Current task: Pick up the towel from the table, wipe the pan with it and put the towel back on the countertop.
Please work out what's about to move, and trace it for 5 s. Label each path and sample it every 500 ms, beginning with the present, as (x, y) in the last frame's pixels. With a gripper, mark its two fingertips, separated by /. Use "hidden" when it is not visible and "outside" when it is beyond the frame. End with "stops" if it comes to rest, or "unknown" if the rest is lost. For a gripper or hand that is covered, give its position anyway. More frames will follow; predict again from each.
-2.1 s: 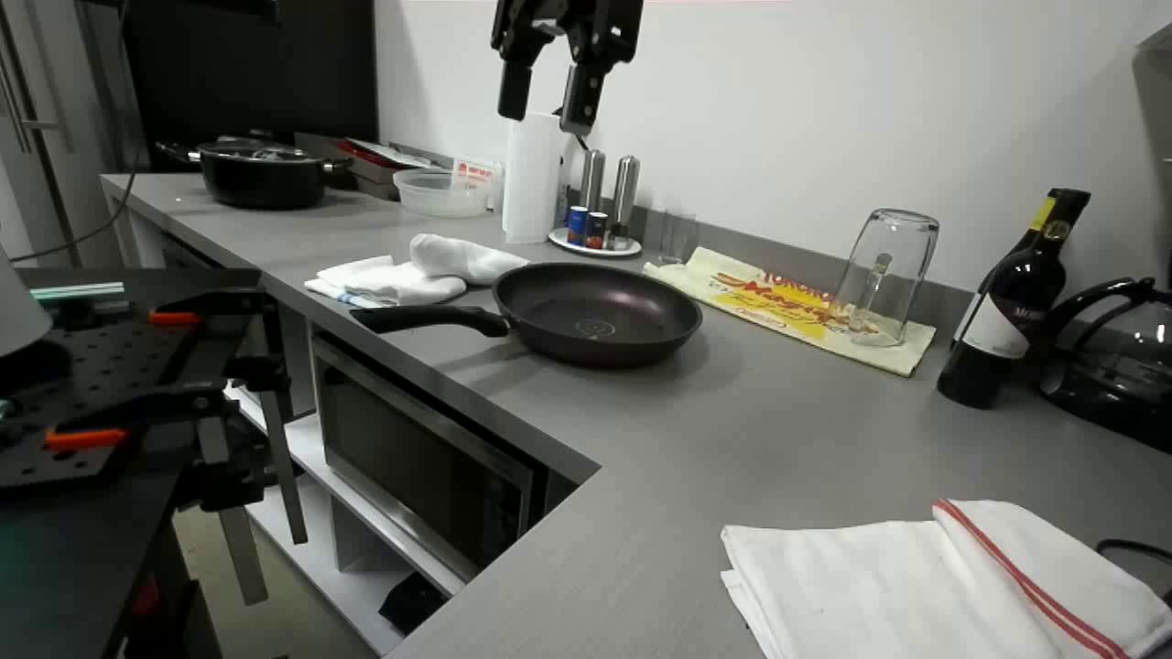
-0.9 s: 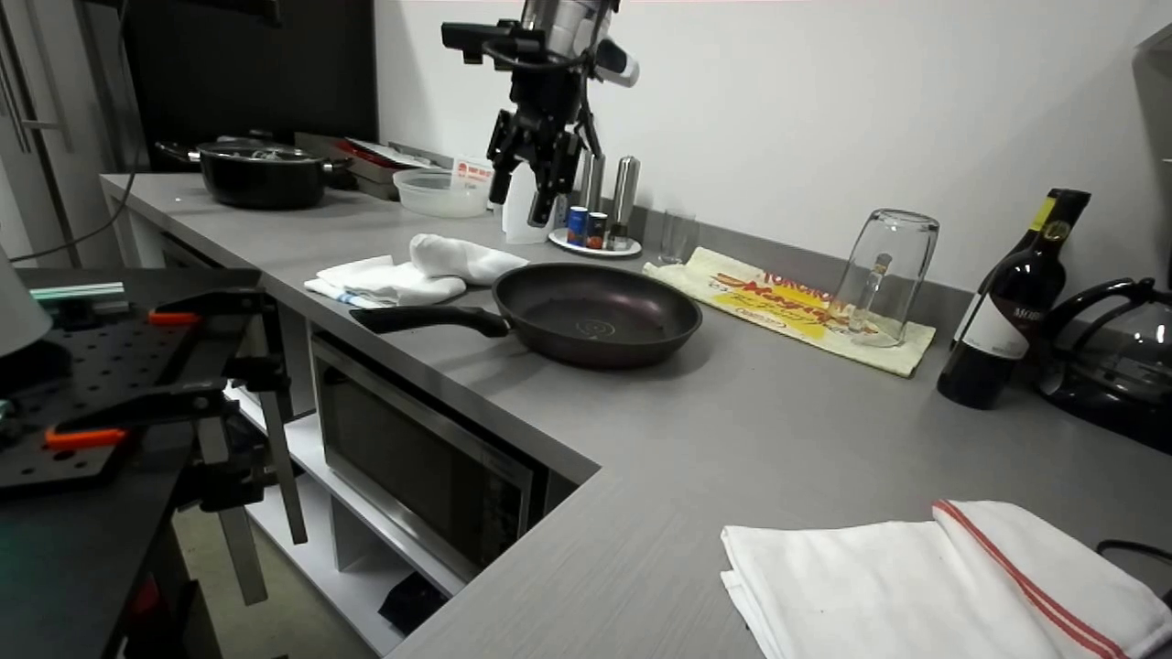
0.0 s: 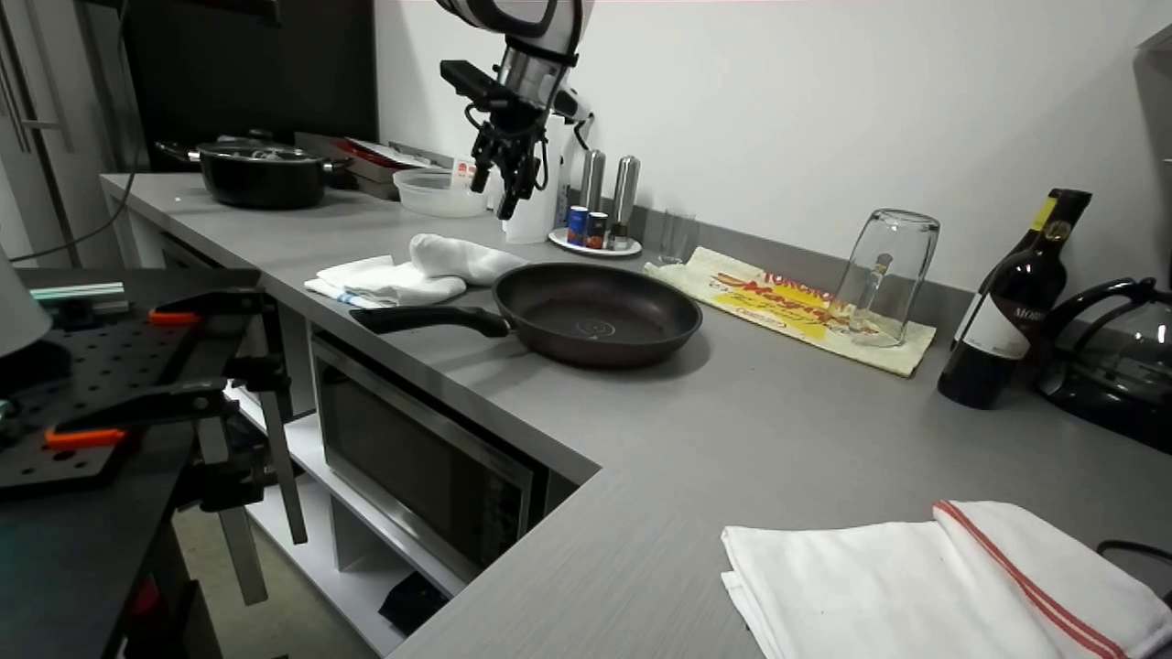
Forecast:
small white towel: (467, 260) (467, 260) (467, 260) (467, 260) (463, 262) (467, 262) (486, 244) (533, 204) (541, 213) (546, 232) (551, 268)
gripper: (500, 219)/(476, 194) (511, 234)/(490, 207) (495, 259)/(476, 230) (479, 269)/(461, 240) (471, 282)/(455, 255) (469, 276)/(463, 266) (482, 249)/(478, 243) (532, 204)/(526, 199) (559, 203)/(553, 198) (545, 234)/(540, 227) (549, 275)/(545, 267)

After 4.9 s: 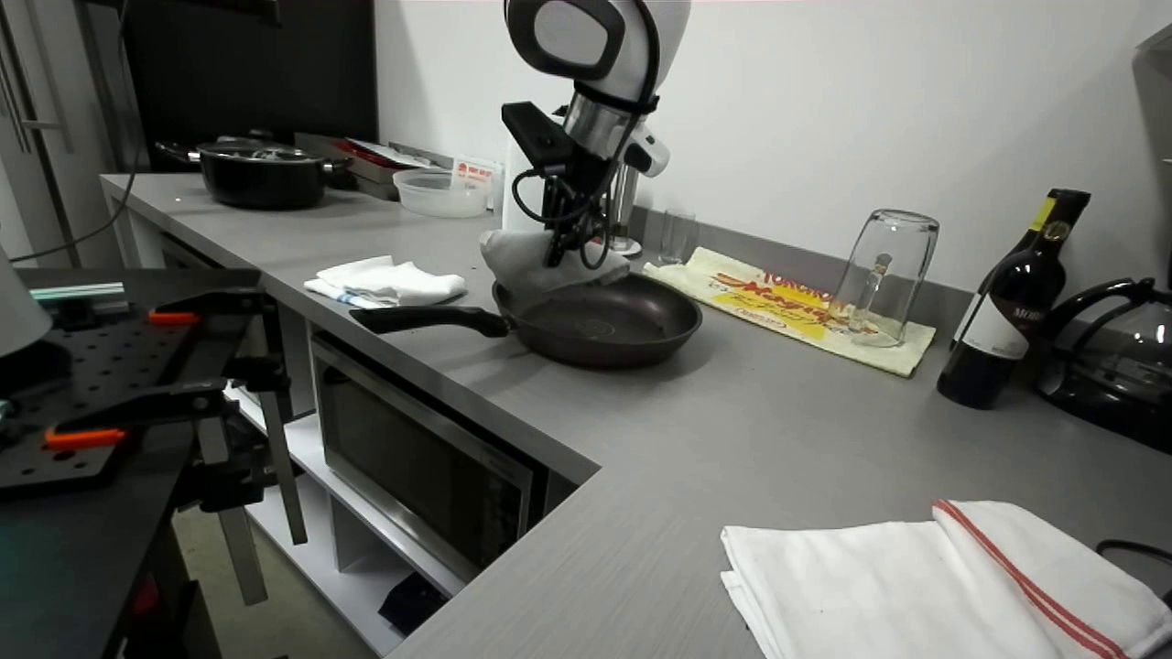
small white towel: (549, 264) (554, 279) (547, 284) (540, 288) (539, 293) (542, 300) (560, 305) (605, 317) (641, 323) (658, 320) (647, 300)
gripper: (548, 266)/(544, 258) (552, 284)/(549, 276) (547, 284)/(544, 276) (528, 291)/(525, 283) (525, 297)/(522, 289) (531, 312)/(527, 305) (550, 319)/(544, 313) (604, 337)/(596, 332) (647, 347)/(637, 344) (666, 347)/(656, 345) (686, 321)/(676, 322)

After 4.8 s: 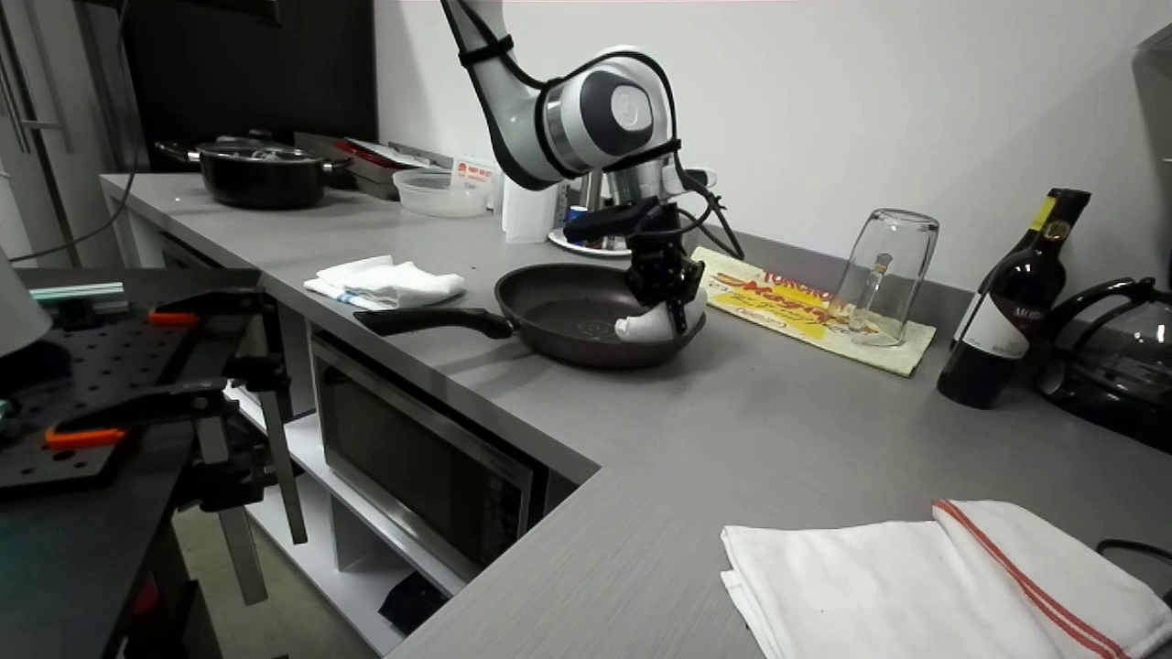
small white towel: (663, 317) (624, 276) (584, 236) (541, 197) (487, 200) (461, 232) (456, 239) (461, 253) (465, 264) stops
gripper: (677, 335)/(667, 335) (692, 297)/(682, 299) (635, 247)/(627, 248) (549, 200)/(542, 197) (491, 205)/(485, 201) (464, 237)/(459, 231) (457, 243)/(450, 236) (470, 237)/(449, 216) (470, 205)/(434, 183) (505, 159)/(456, 156) (525, 87)/(489, 93)

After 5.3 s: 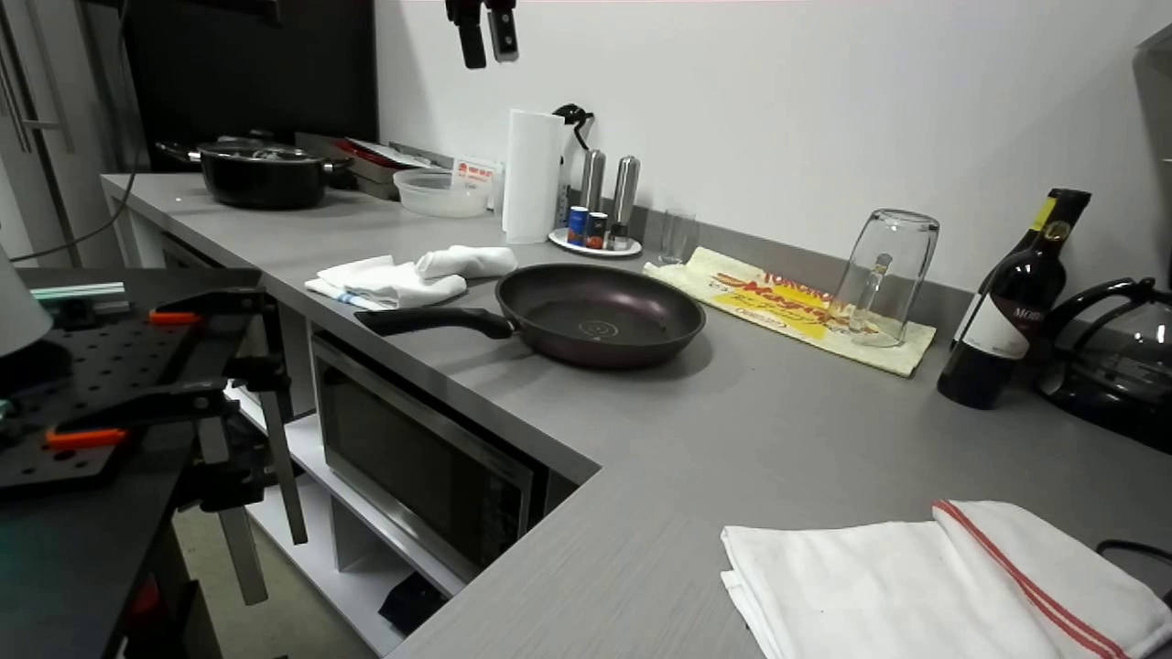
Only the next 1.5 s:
gripper: (505, 64)/(478, 71) (397, 81)/(374, 75) (383, 78)/(359, 70) (383, 79)/(359, 70)

